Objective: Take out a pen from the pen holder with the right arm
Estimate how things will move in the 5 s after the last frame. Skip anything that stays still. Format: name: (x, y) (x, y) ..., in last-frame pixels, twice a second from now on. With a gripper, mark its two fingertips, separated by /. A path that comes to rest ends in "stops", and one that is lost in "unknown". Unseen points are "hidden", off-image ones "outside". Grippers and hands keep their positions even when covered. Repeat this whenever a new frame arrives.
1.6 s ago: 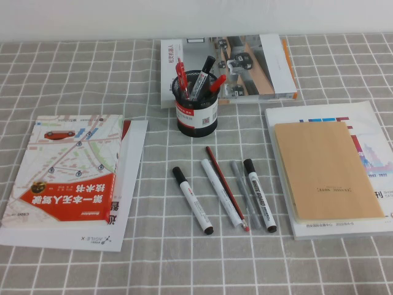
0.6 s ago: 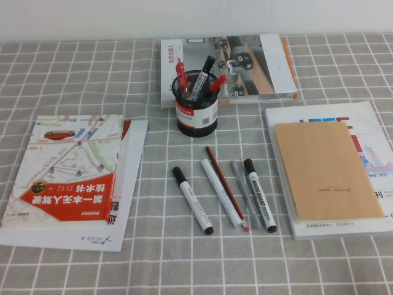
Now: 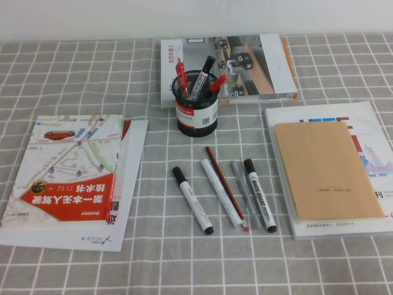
black robot gripper: outside outside outside (269, 167)/(274, 138) (212, 151)/(224, 114) (204, 131)/(212, 93) (199, 119)/(212, 89) (193, 117)/(207, 87) (192, 116)/(206, 87) (194, 115)/(208, 86) (192, 114)/(204, 87)

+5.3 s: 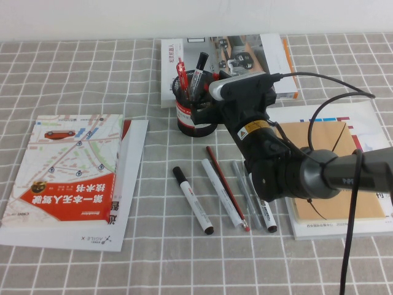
red and black pen: (203, 99) (204, 98) (204, 93) (204, 92) (204, 90) (204, 90) (205, 91) (205, 97) stops
black robot gripper: (192, 114)/(203, 87) (192, 118)/(206, 93) (191, 114)/(204, 93) (190, 111)/(203, 93) (191, 109)/(203, 90) (191, 108)/(204, 89) (191, 105)/(207, 83) (194, 83)/(211, 59) (199, 88)/(212, 64) (203, 107)/(210, 86) (201, 110)/(209, 89)

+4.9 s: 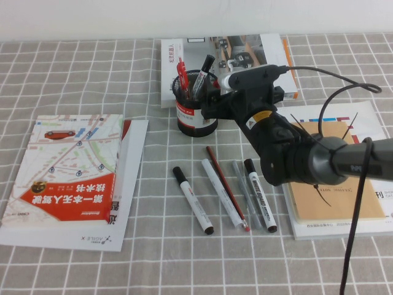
red and black pen: (206, 100) (205, 99) (205, 98) (202, 90) (198, 71) (223, 90) (229, 168) (215, 193) (209, 195) stops
black-capped whiteboard marker: (198, 86) (198, 86) (198, 85) (198, 85) (202, 87) (205, 89) stops
black robot gripper: (203, 111)/(210, 90) (196, 105)/(205, 85) (196, 105)/(206, 92) (192, 87)/(203, 74) (187, 62)/(200, 52) (203, 62)/(212, 52) (198, 129)/(212, 126) (179, 157)/(194, 160) (169, 160)/(184, 165) (167, 160)/(187, 163) (167, 159)/(190, 161)

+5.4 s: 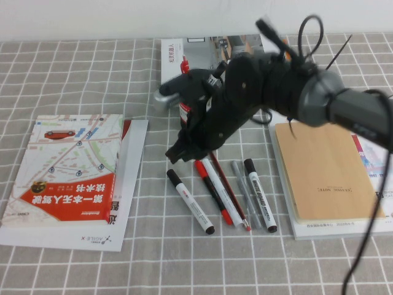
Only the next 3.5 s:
black robot gripper: (168, 157)/(190, 156) (221, 171)/(220, 147) (360, 275)/(324, 214) outside outside outside outside outside

